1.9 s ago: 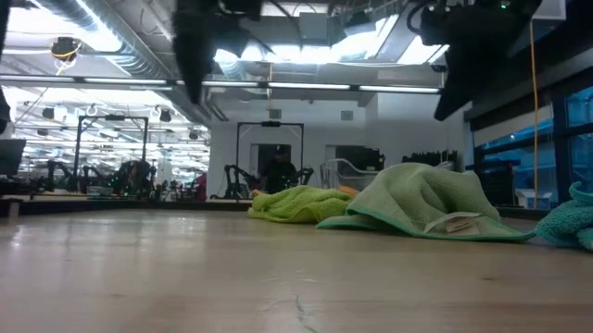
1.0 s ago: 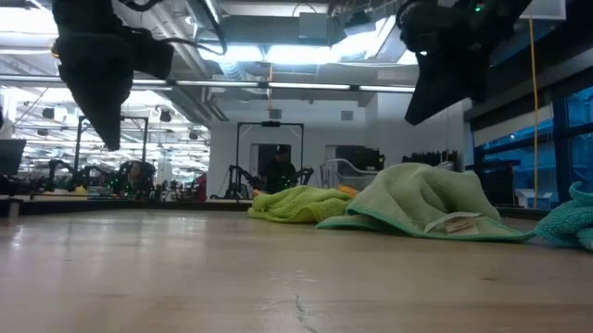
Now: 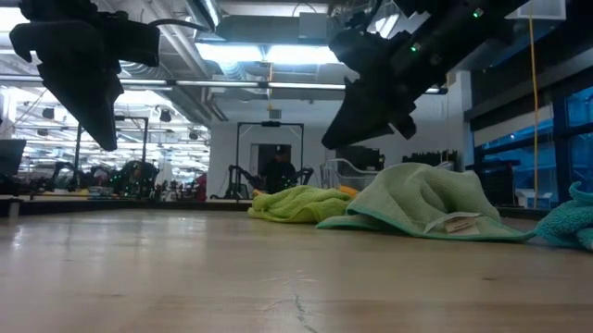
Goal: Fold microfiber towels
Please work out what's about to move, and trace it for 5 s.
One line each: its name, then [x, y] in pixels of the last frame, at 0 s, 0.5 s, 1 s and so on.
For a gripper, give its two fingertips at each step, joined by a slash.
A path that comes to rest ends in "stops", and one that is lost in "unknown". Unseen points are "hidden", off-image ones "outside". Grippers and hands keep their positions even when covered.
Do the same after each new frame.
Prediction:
lime green microfiber towel: [302, 204] [302, 204] [302, 204] [302, 204] [301, 204] [293, 200] [285, 196] [260, 186] [196, 165] [196, 171] [194, 173]
robot's left gripper: [112, 148]/[110, 148] [112, 148]/[110, 148] [112, 148]/[110, 148] [112, 148]/[111, 148] [113, 148]/[112, 148] [118, 147]/[117, 147] [118, 147]/[117, 147] [119, 147]/[118, 147] [121, 146]/[119, 146] [156, 127]/[152, 126] [198, 98]/[196, 97]
robot's right gripper: [323, 145]/[326, 148] [312, 140]/[326, 147] [304, 152]/[314, 155] [299, 200]/[308, 188] [303, 216]/[313, 201] [308, 221]/[316, 210] [304, 208]/[304, 208] [243, 146]/[244, 146] [204, 64]/[204, 64] [234, 85]/[234, 85] [226, 84]/[226, 84]

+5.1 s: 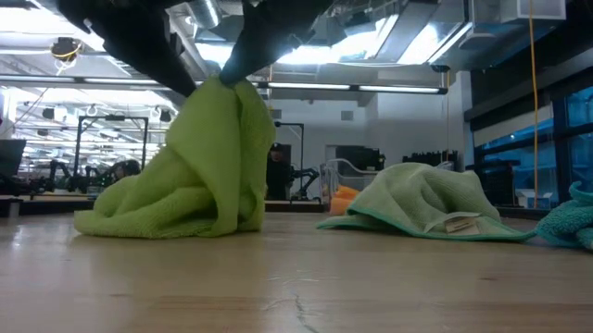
robot's left gripper: [199, 98]/[197, 96] [210, 80]/[208, 76] [209, 85]/[204, 74] [207, 87]/[201, 75] [184, 109]/[178, 99] [185, 107]/[180, 101] [177, 108]/[176, 108] [178, 97]/[178, 97] [172, 103]/[172, 103] stops
robot's right gripper: [224, 83]/[224, 83] [227, 83]/[227, 83] [229, 86]/[229, 86] [223, 74]/[223, 74] [229, 72]/[230, 72] [231, 70]/[231, 70] [232, 71]/[232, 71] [233, 78]/[236, 77] [309, 129]/[314, 129] [293, 173]/[302, 174] [285, 182]/[300, 184]

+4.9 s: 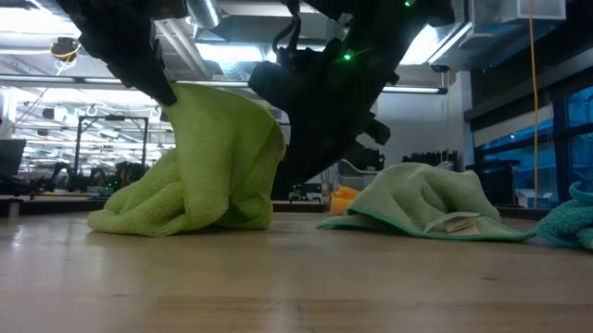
lime green microfiber towel: [202, 171] [200, 171] [200, 171] [200, 171] [200, 169] [214, 155] [233, 122] [239, 114] [239, 123] [227, 107] [221, 106]
robot's left gripper: [172, 103]/[172, 103] [172, 103]/[172, 103] [172, 103]/[172, 103] [171, 103]/[171, 103] [171, 103]/[171, 103] [165, 106]/[165, 106] [151, 82]/[151, 82] [144, 60]/[144, 60] [136, 68]/[136, 68] [154, 18]/[154, 18] [143, 13]/[143, 13]
robot's right gripper: [287, 181]/[298, 182] [265, 192]/[294, 195] [261, 198]/[285, 201] [248, 210]/[268, 211] [255, 200]/[258, 201] [281, 165]/[281, 165] [308, 75]/[308, 75] [315, 34]/[315, 35] outside outside outside

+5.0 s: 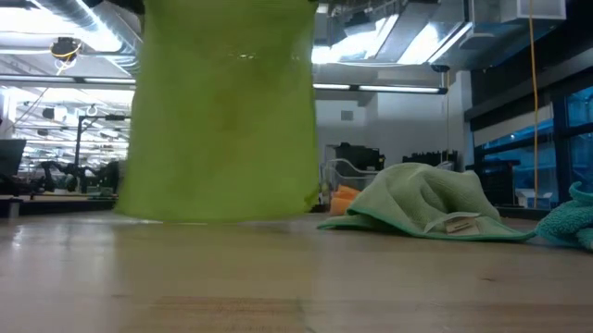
lime green microfiber towel: [221, 106] [223, 96] [223, 119] [220, 133] [205, 145] [194, 166] [199, 180] [212, 187] [218, 197] [213, 211] [208, 216]
robot's left gripper: [143, 13]/[143, 13] [141, 2]/[141, 2] [130, 43]/[130, 43] [119, 53]/[119, 53] [83, 77]/[83, 77] [41, 93]/[41, 93] [62, 121]/[62, 121] [126, 133]/[126, 133] [158, 140]/[158, 140] [139, 167]/[140, 173] [134, 145]/[134, 152]
robot's right gripper: outside [315, 7]/[316, 7] [308, 33]/[309, 33] [310, 31]/[310, 31] [307, 69]/[307, 69] [302, 105]/[302, 105] [291, 130]/[292, 130] [318, 161]/[318, 161] [326, 168]/[326, 168] [328, 172]/[335, 172] [331, 174]/[338, 173]

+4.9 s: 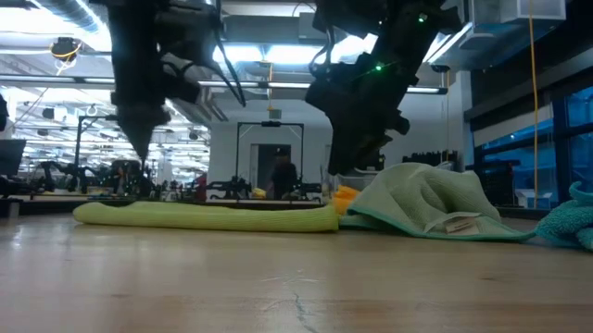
lime green microfiber towel: [208, 216] [208, 216] [208, 216] [147, 219] [86, 222] [66, 225] [55, 229] stops
robot's left gripper: [143, 150]/[144, 157] [108, 149]/[108, 154] [258, 164]/[265, 160] [262, 238]/[269, 239] [64, 224]/[55, 225] [155, 212]/[159, 213] [137, 245]/[135, 242] [95, 116]/[80, 87] outside outside outside
robot's right gripper: [331, 175]/[340, 174] [328, 171]/[331, 172] [387, 109]/[386, 113] [387, 71]/[387, 77] [386, 71]/[386, 77] [385, 72]/[383, 76] [381, 73]/[380, 75] [380, 72]/[379, 75] [298, 124]/[294, 124] [219, 93]/[221, 98] [216, 88]/[221, 100]

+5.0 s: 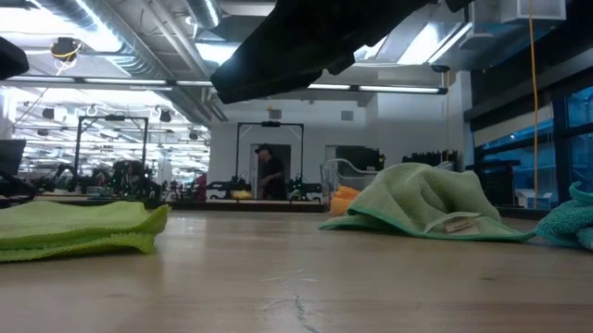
robot's right gripper: [215, 87]/[220, 99] [213, 84]/[221, 99] [213, 84]/[221, 99] [193, 135]/[198, 139] [108, 233]/[126, 206] [113, 261]/[130, 229] [122, 254]/[130, 239] [119, 244]/[120, 242] [114, 245]/[115, 244] stops

